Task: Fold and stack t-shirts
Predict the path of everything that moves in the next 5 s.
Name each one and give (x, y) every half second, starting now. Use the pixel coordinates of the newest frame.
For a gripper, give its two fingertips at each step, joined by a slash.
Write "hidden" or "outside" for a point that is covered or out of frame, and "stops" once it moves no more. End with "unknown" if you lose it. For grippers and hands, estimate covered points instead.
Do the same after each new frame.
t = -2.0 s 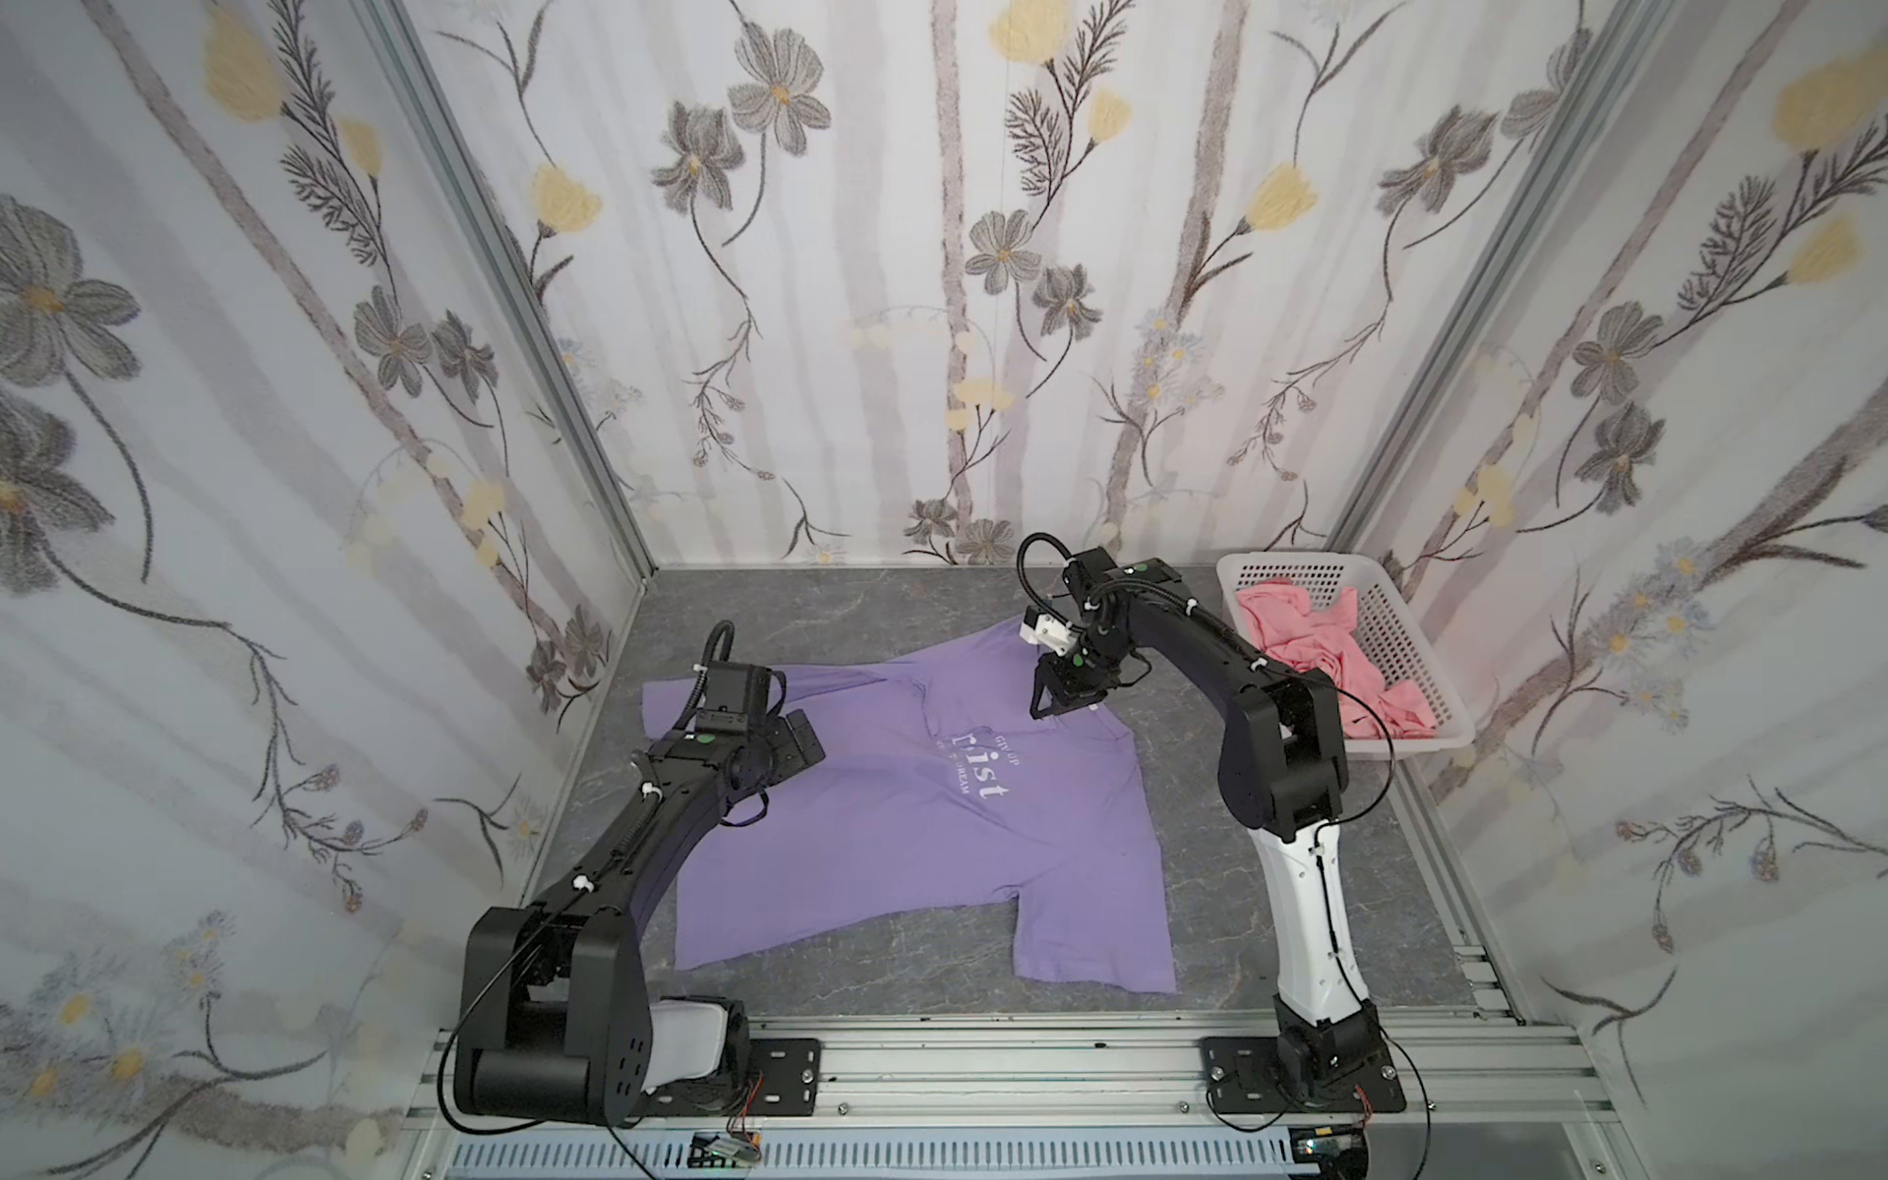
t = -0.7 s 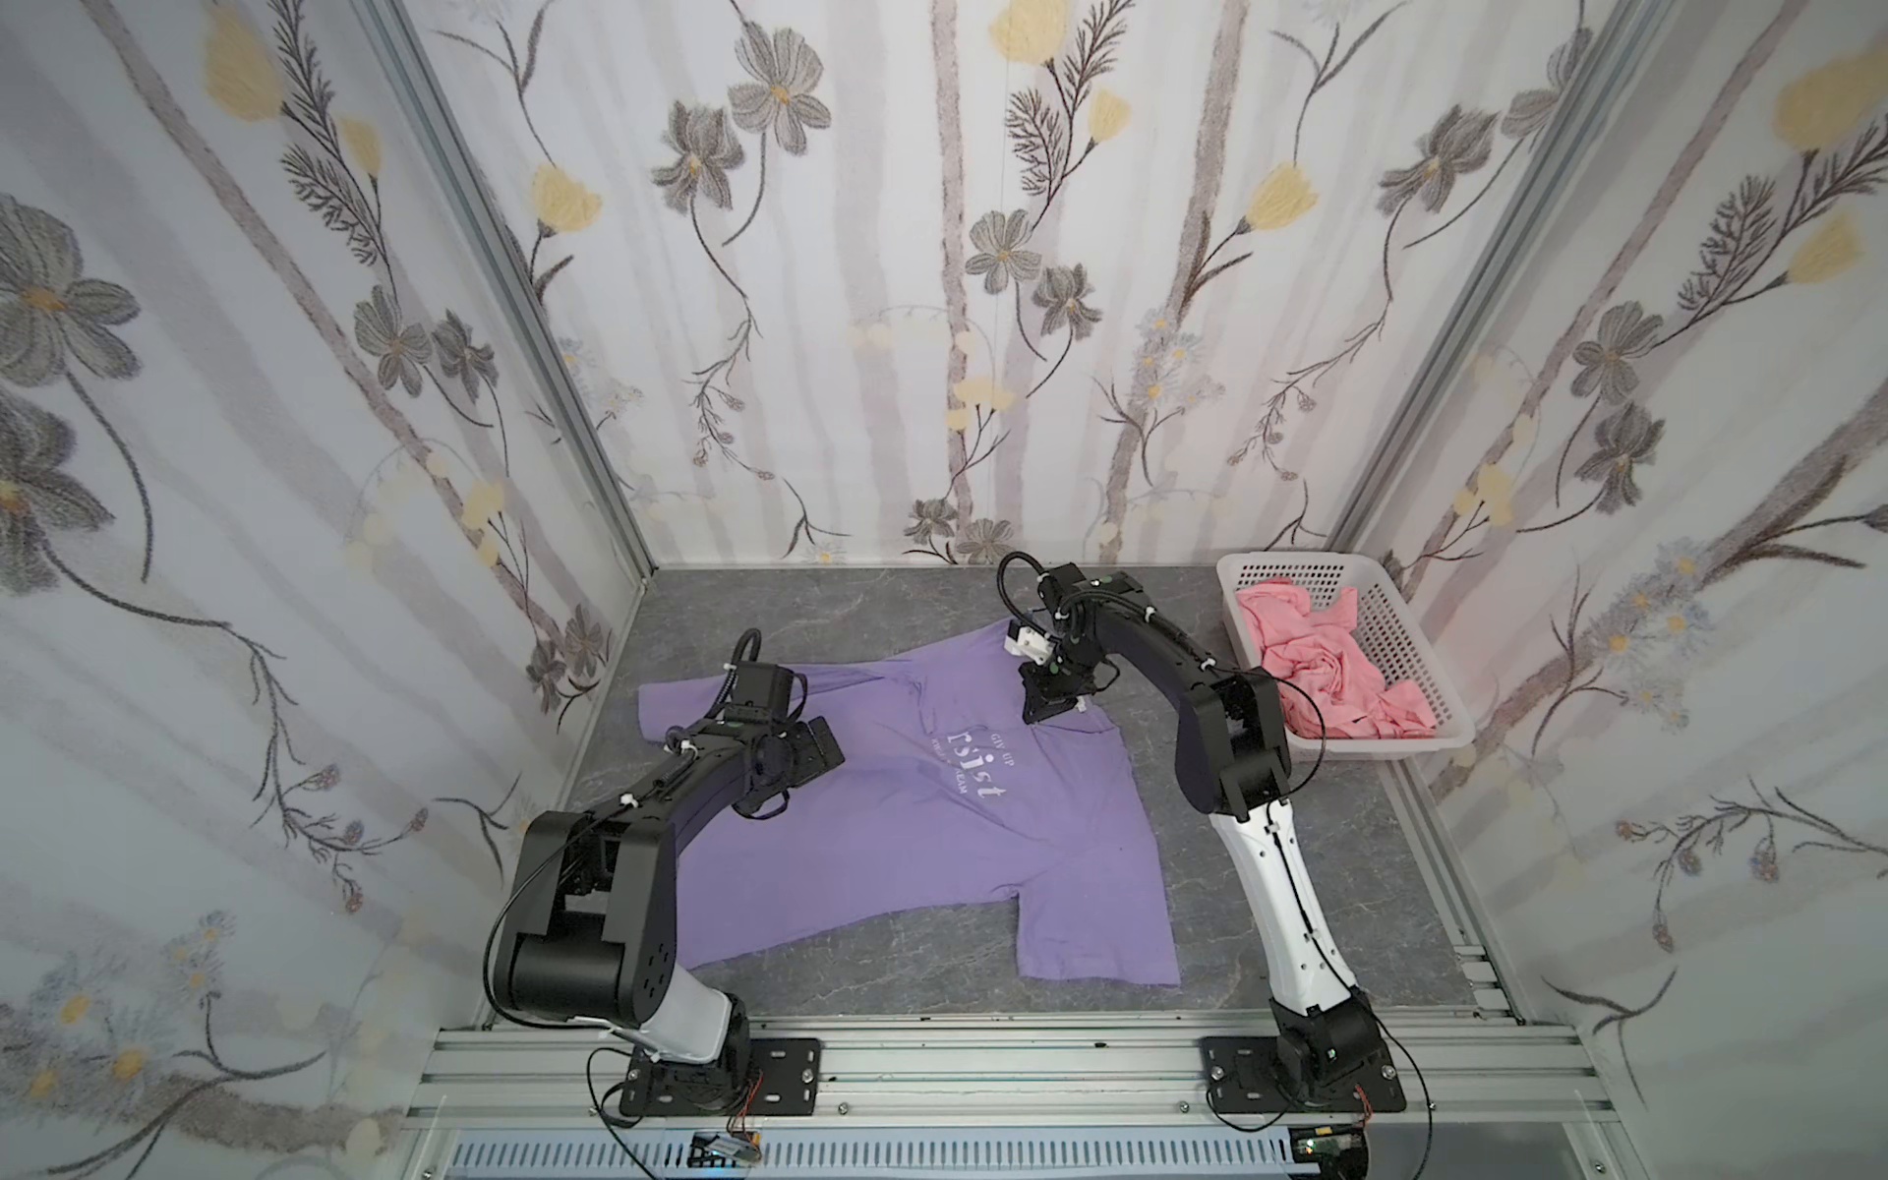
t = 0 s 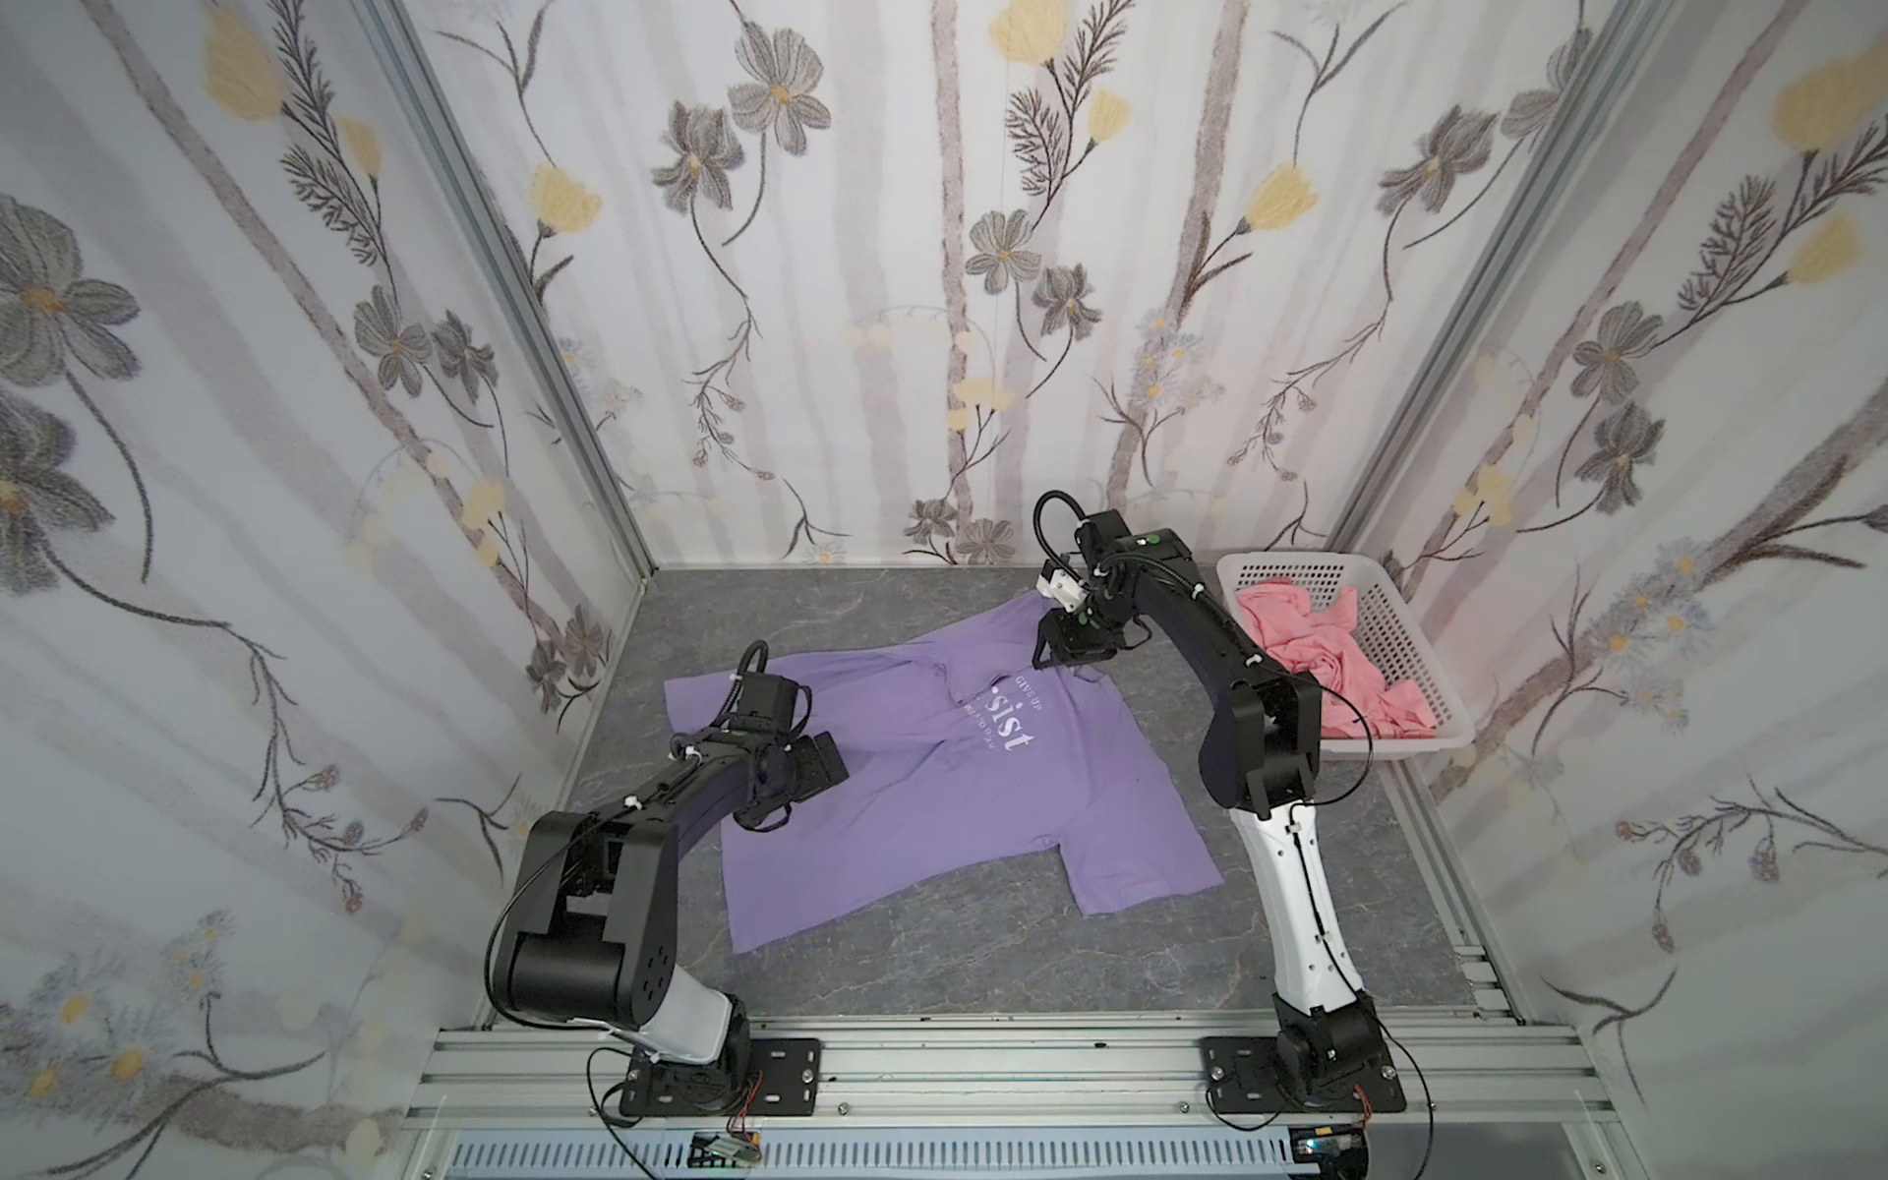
purple t-shirt: (938, 773) (938, 774) (938, 776) (973, 823) (973, 823) (973, 823) (973, 823) (973, 823) (975, 817) (981, 806) (985, 795)
robot's left gripper: (771, 802)/(834, 769) (771, 782)/(835, 749) (771, 775)/(835, 742) (767, 786)/(831, 754) (789, 810)/(848, 773) (791, 812)/(850, 775) (793, 811)/(852, 773) (793, 810)/(852, 774) (793, 811)/(852, 775) (773, 823)/(837, 786) (764, 843)/(829, 803)
robot's right gripper: (1038, 664)/(1066, 661) (1072, 692)/(1097, 690) (1066, 769)/(1087, 769) (1121, 839)/(1146, 838) (1038, 736)/(1061, 723) (1041, 762)/(1059, 740) (1037, 768)/(1055, 747) (1043, 743)/(1045, 741) (1046, 645)/(1047, 644) (1056, 586)/(1058, 585) (1027, 531)/(1065, 521)

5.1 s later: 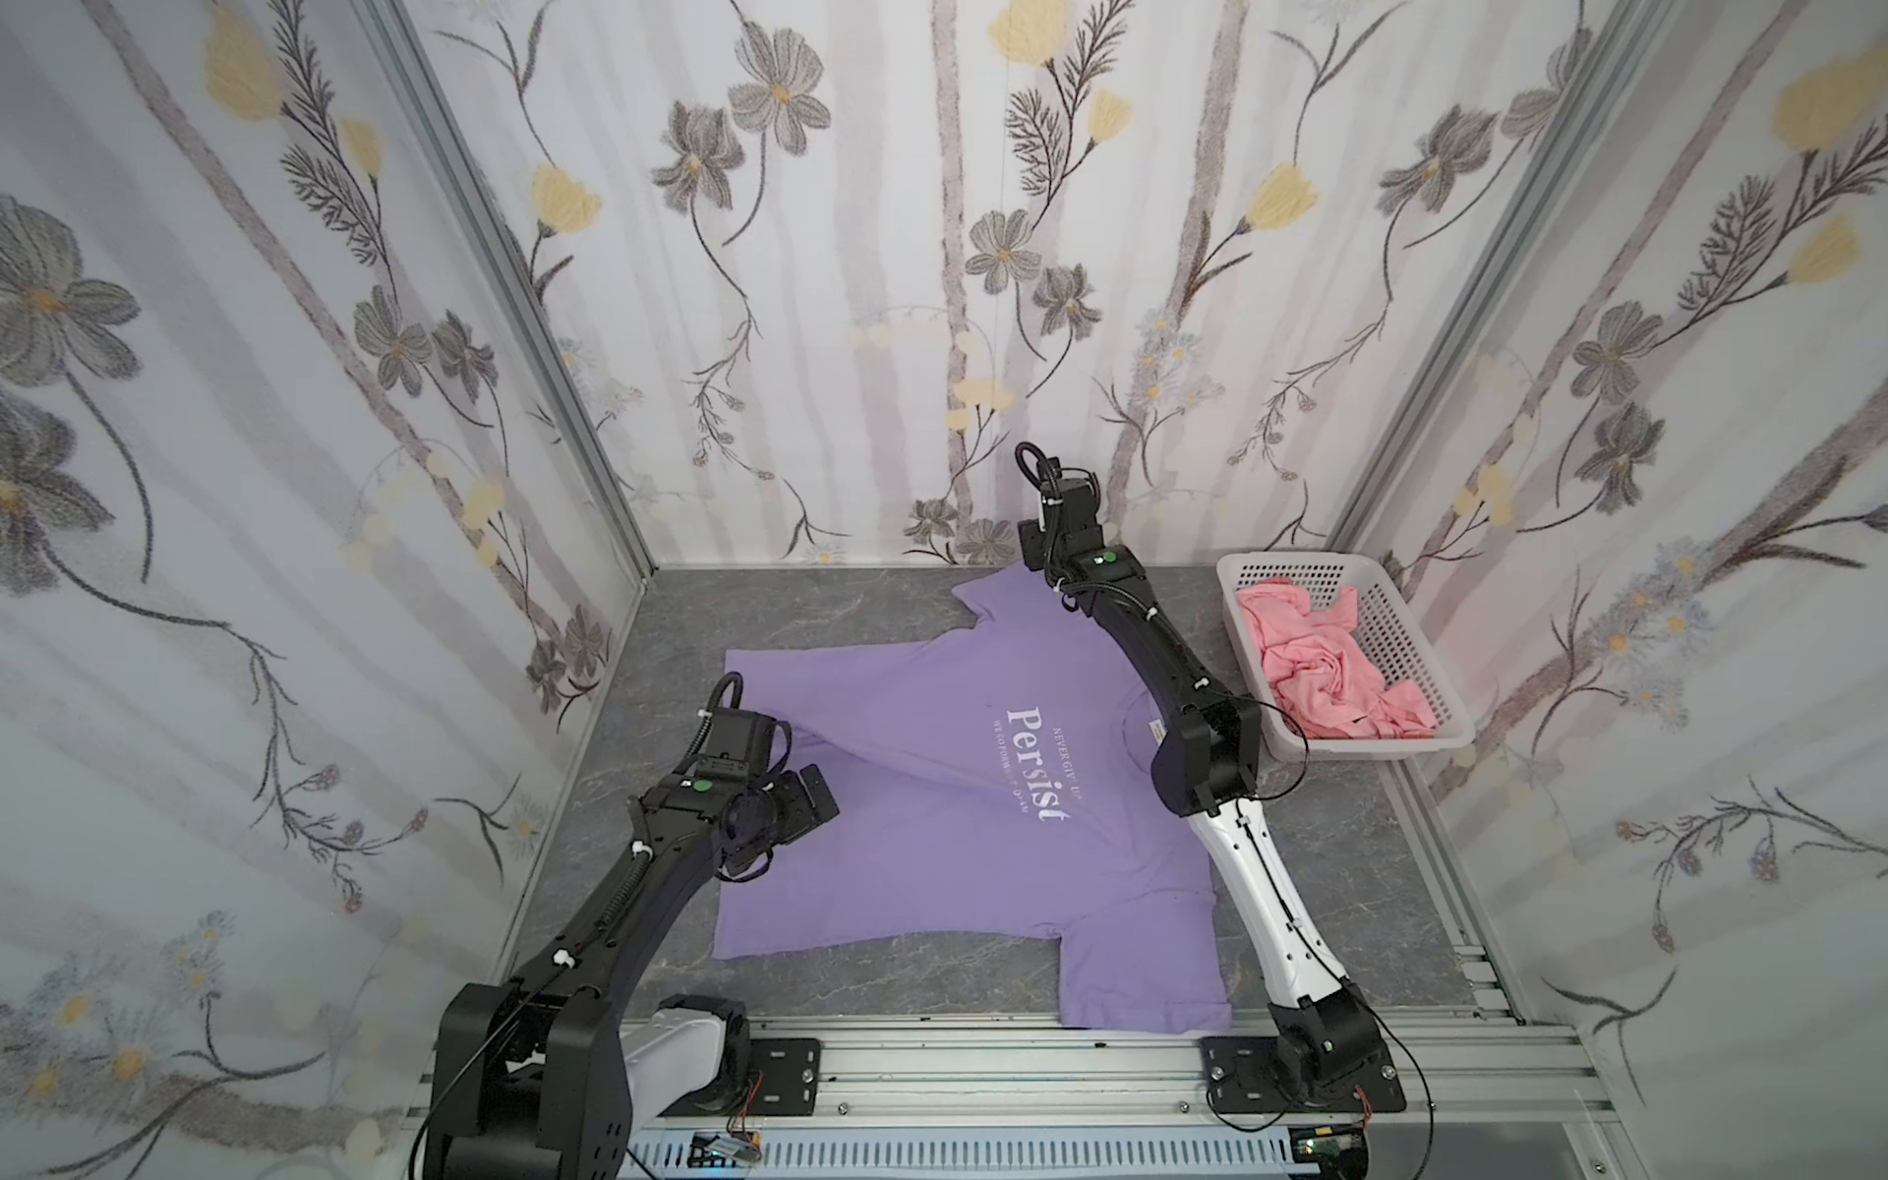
purple t-shirt: (985, 794) (985, 794) (988, 791) (995, 785) (997, 785) (996, 783) (993, 775) (990, 760) (986, 745) stops
robot's left gripper: (764, 842)/(830, 803) (777, 801)/(839, 764) (805, 813)/(863, 777) (794, 852)/(855, 813) (785, 790)/(847, 753) (844, 753)/(900, 724) (864, 716)/(918, 693) (837, 716)/(894, 692) (791, 753)/(856, 726) (754, 874)/(821, 834) (732, 931)/(798, 881)
robot's right gripper: (1034, 526)/(1075, 518) (1084, 588)/(1116, 589) (1026, 638)/(1051, 652) (1078, 619)/(1106, 638) (1083, 590)/(1111, 608) (1055, 673)/(1087, 684) (1036, 701)/(1067, 711) (1013, 649)/(1041, 663) (1077, 707)/(1116, 717) (1164, 889)/(1218, 905) (1180, 934)/(1236, 958)

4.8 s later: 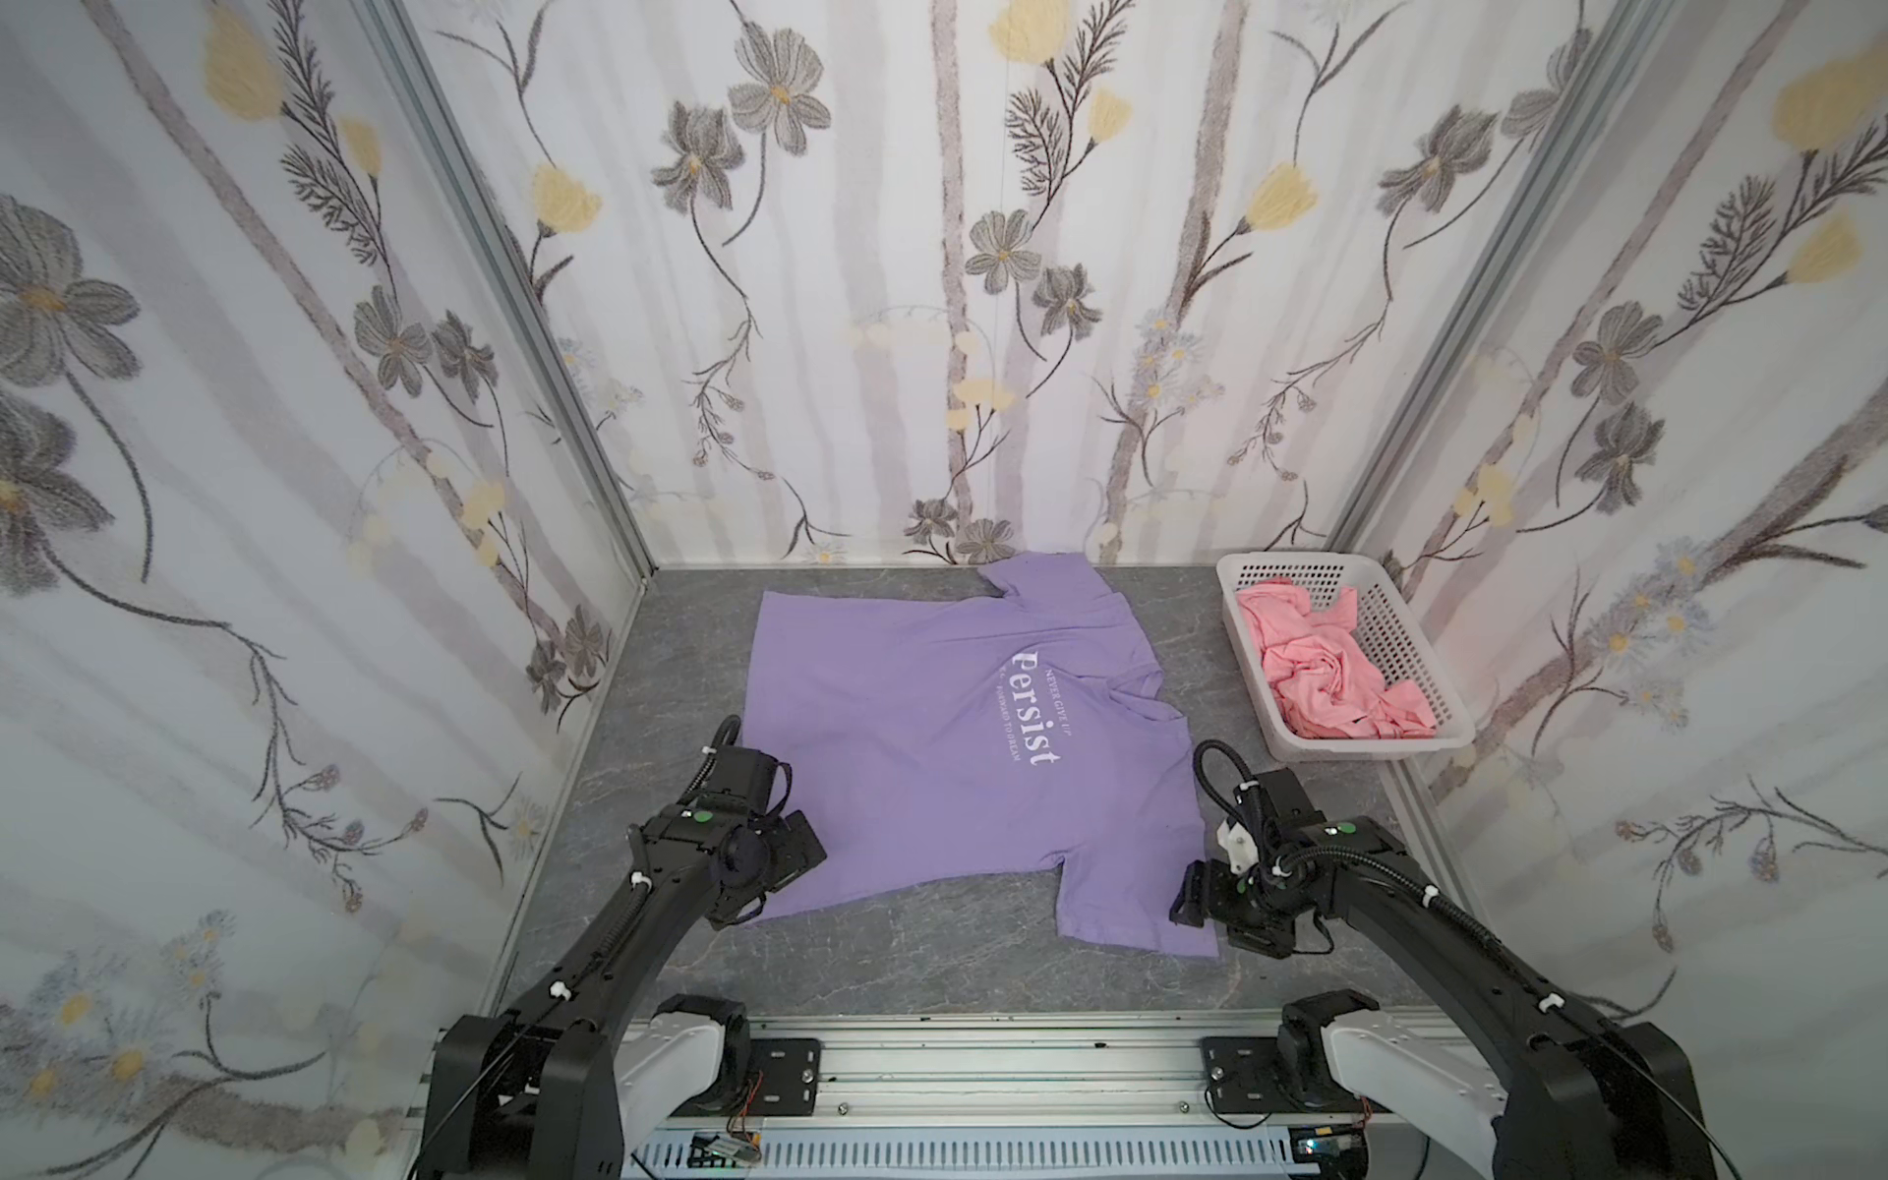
robot's left gripper: (742, 901)/(809, 855) (728, 928)/(793, 875) (731, 923)/(795, 871) (733, 921)/(797, 870) (731, 937)/(795, 882) (722, 944)/(776, 896) (735, 914)/(759, 893) (786, 879)/(790, 876) (787, 895)/(790, 892) (735, 844)/(738, 841) (718, 842)/(721, 838)
robot's right gripper: (1172, 918)/(1227, 940) (1179, 934)/(1235, 959) (1178, 935)/(1217, 951) (1177, 937)/(1182, 939) (1164, 903)/(1166, 904) (1160, 901)/(1162, 901) (1160, 900)/(1162, 900) (1163, 903)/(1165, 904) (1170, 908)/(1172, 909) (1175, 852)/(1177, 853) (1192, 825)/(1194, 825)

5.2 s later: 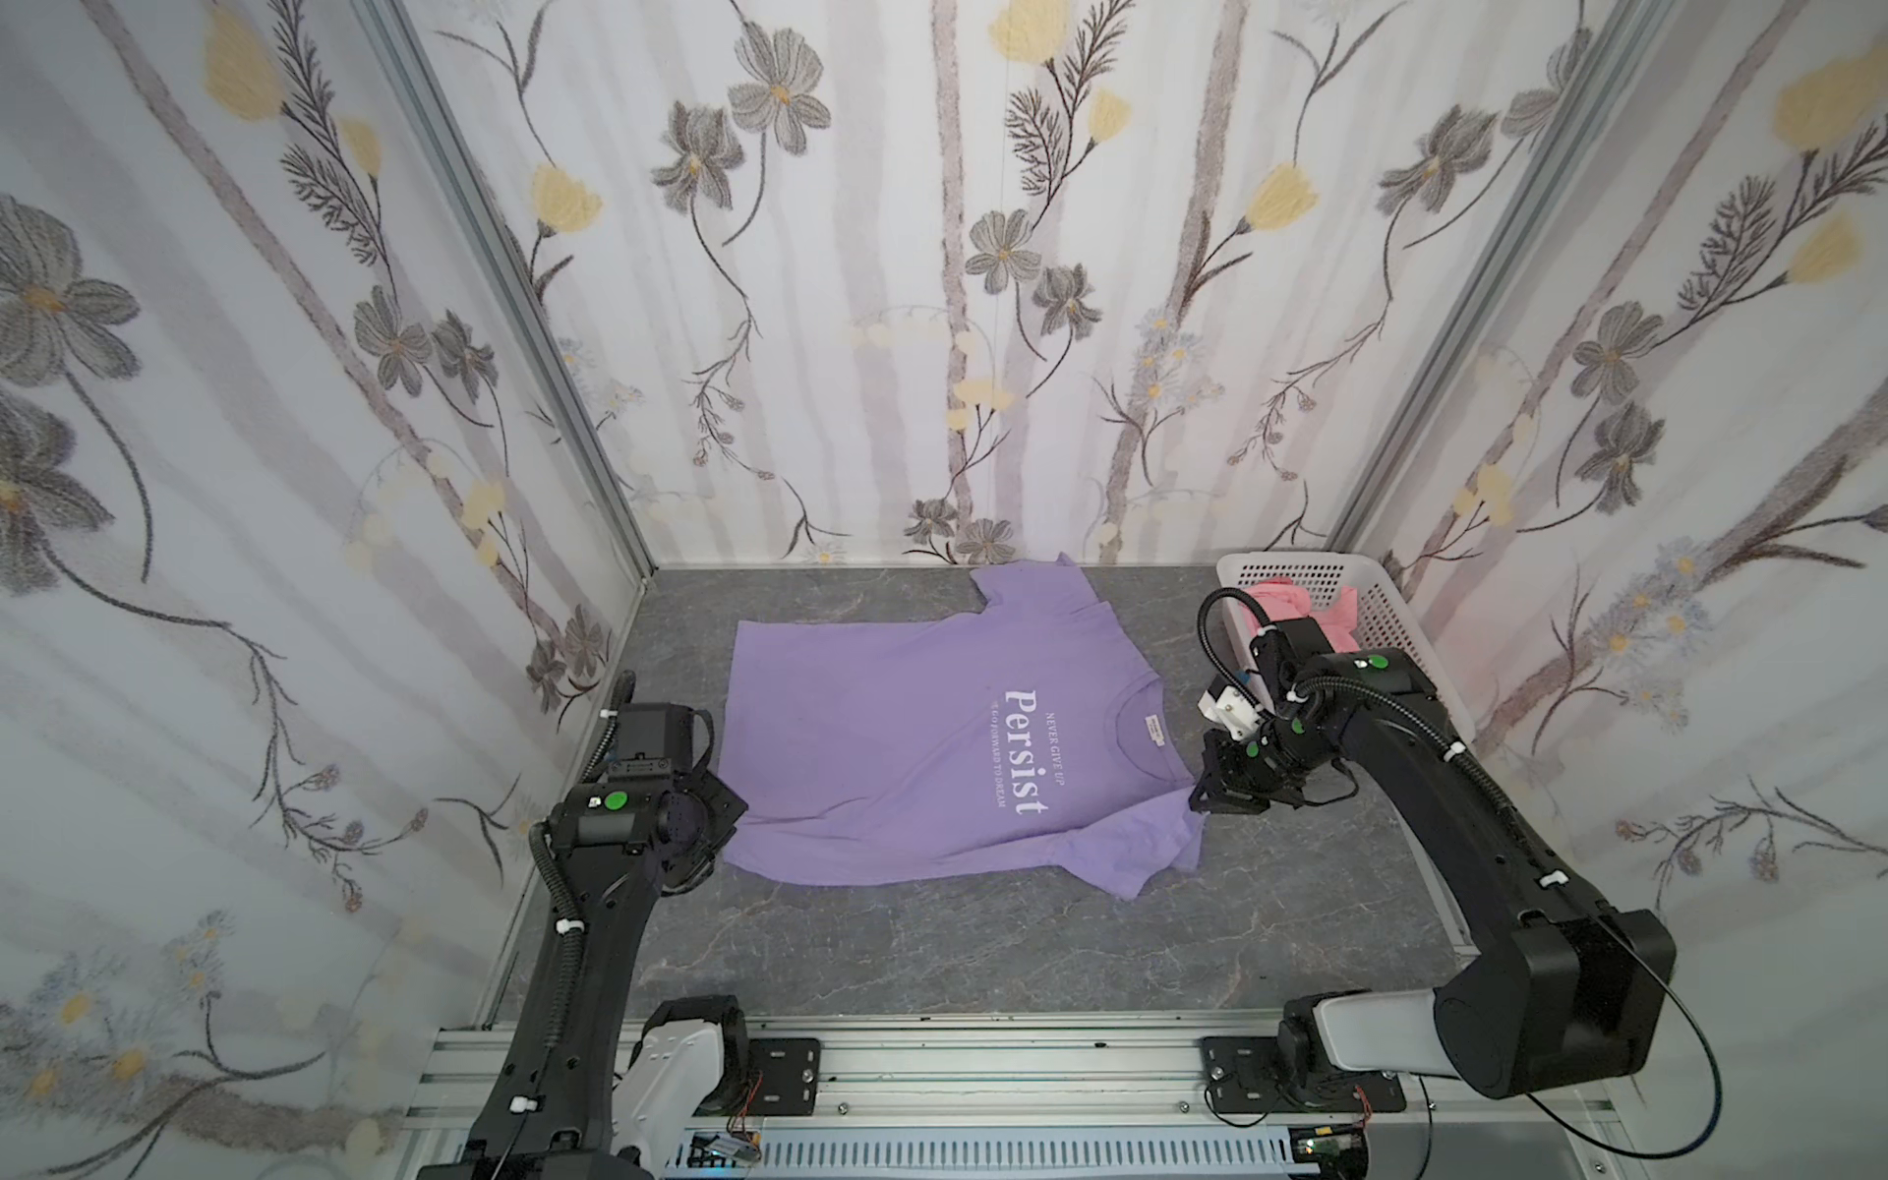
robot's left gripper: (717, 831)/(720, 827) (715, 791)/(718, 788) (724, 777)/(727, 774) (728, 762)/(731, 759) (709, 765)/(754, 736) (726, 782)/(784, 733) (742, 809)/(797, 761) (743, 817)/(800, 772) (742, 800)/(799, 759) (737, 811)/(797, 772) (731, 827)/(794, 787)
robot's right gripper: (1193, 805)/(1195, 806) (1191, 775)/(1192, 775) (1175, 746)/(1176, 747) (1165, 739)/(1167, 739) (1151, 722)/(1160, 725) (1166, 740)/(1185, 744) (1160, 793)/(1178, 797) (1149, 819)/(1168, 822) (1160, 827)/(1167, 828) (1179, 827)/(1181, 828) (1183, 830)/(1217, 832)

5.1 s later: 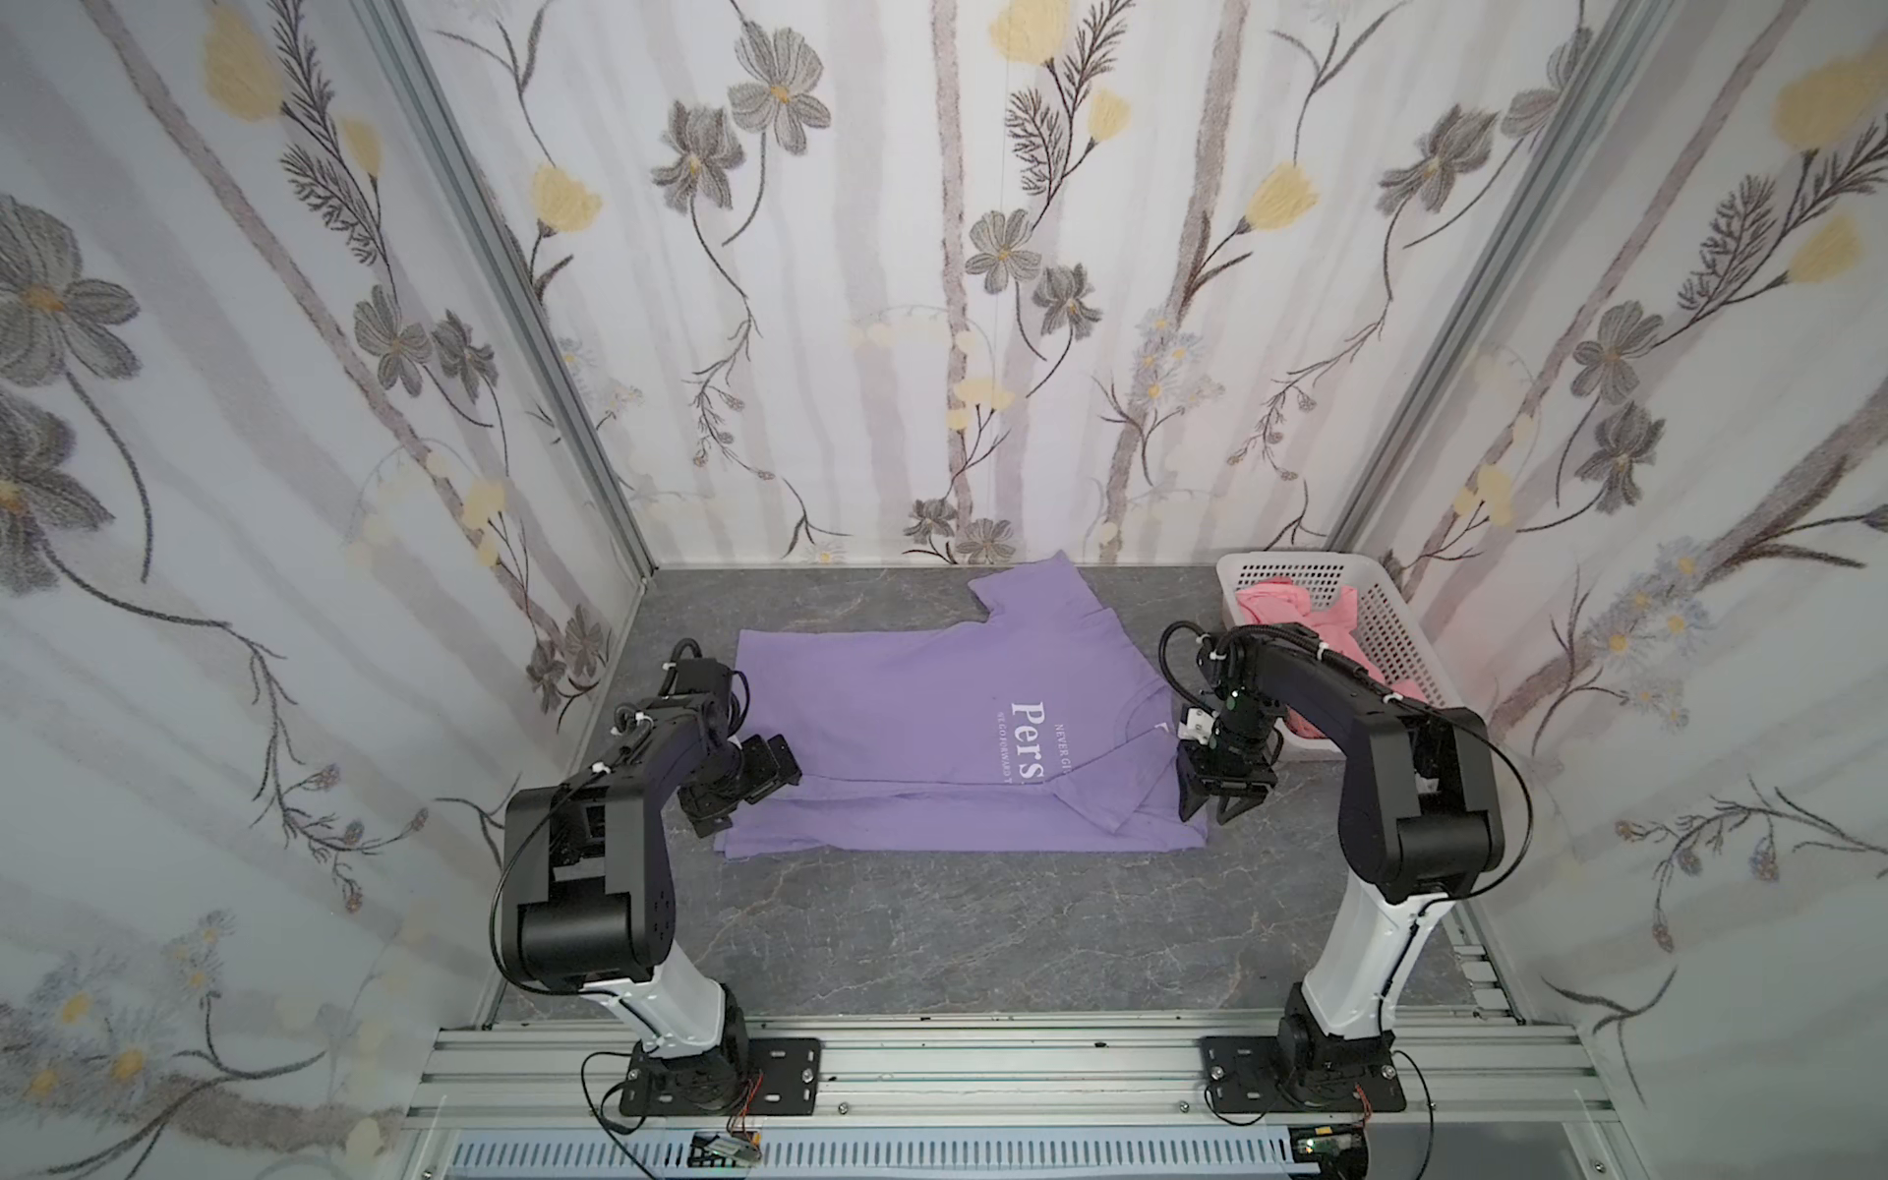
robot's left gripper: (732, 820)/(795, 781) (755, 795)/(811, 752) (776, 795)/(832, 753) (781, 803)/(837, 763) (780, 799)/(837, 759) (780, 798)/(837, 759) (780, 797)/(838, 759) (779, 794)/(837, 756) (778, 796)/(836, 758) (776, 792)/(835, 755) (746, 787)/(813, 758)
robot's right gripper: (1184, 818)/(1216, 821) (1113, 810)/(1137, 798) (1108, 824)/(1131, 810) (1100, 834)/(1122, 821) (1111, 829)/(1115, 826) (1108, 794)/(1109, 793) (1103, 768)/(1105, 767) (1077, 725)/(1079, 724) (1063, 719)/(1079, 706) (1081, 730)/(1104, 722) (1061, 787)/(1083, 784)

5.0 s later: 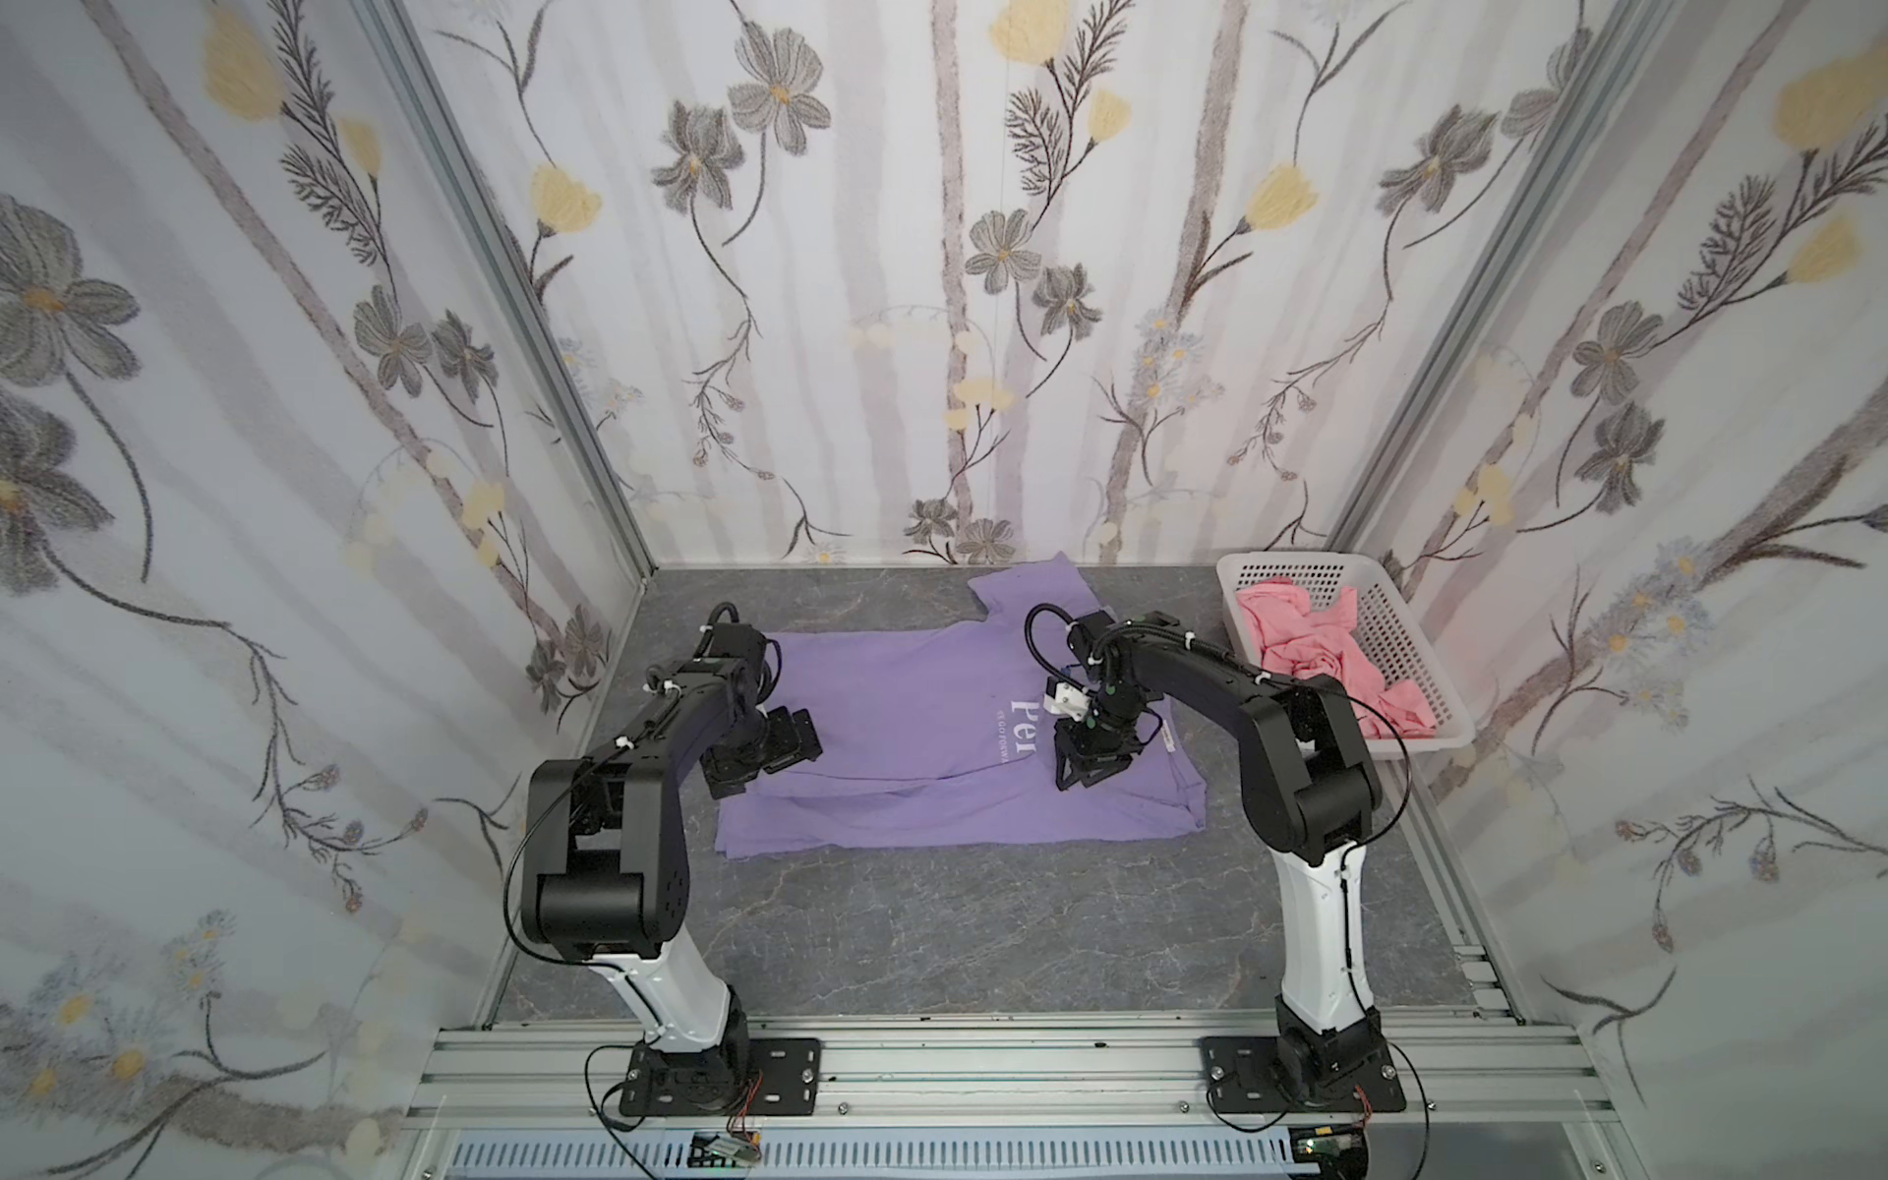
purple t-shirt: (971, 726) (971, 726) (971, 726) (971, 726) (971, 726) (970, 726) (968, 728) (987, 778) (999, 793) stops
robot's left gripper: (746, 787)/(813, 758) (743, 797)/(809, 770) (776, 763)/(788, 758) (767, 747)/(786, 741) (723, 730)/(790, 713) (826, 743)/(886, 718) (828, 792)/(887, 762) (802, 848)/(866, 815) (789, 779)/(856, 746) (797, 783)/(863, 755) (809, 743)/(873, 715)
robot's right gripper: (1061, 787)/(1083, 784) (1059, 785)/(1080, 782) (1060, 790)/(1081, 787) (1058, 791)/(1080, 789) (1058, 786)/(1080, 784) (1070, 752)/(1092, 750) (1073, 763)/(1095, 762) (1097, 820)/(1121, 822) (1094, 753)/(1118, 755) (1077, 706)/(1099, 708) (1098, 642)/(1123, 642)

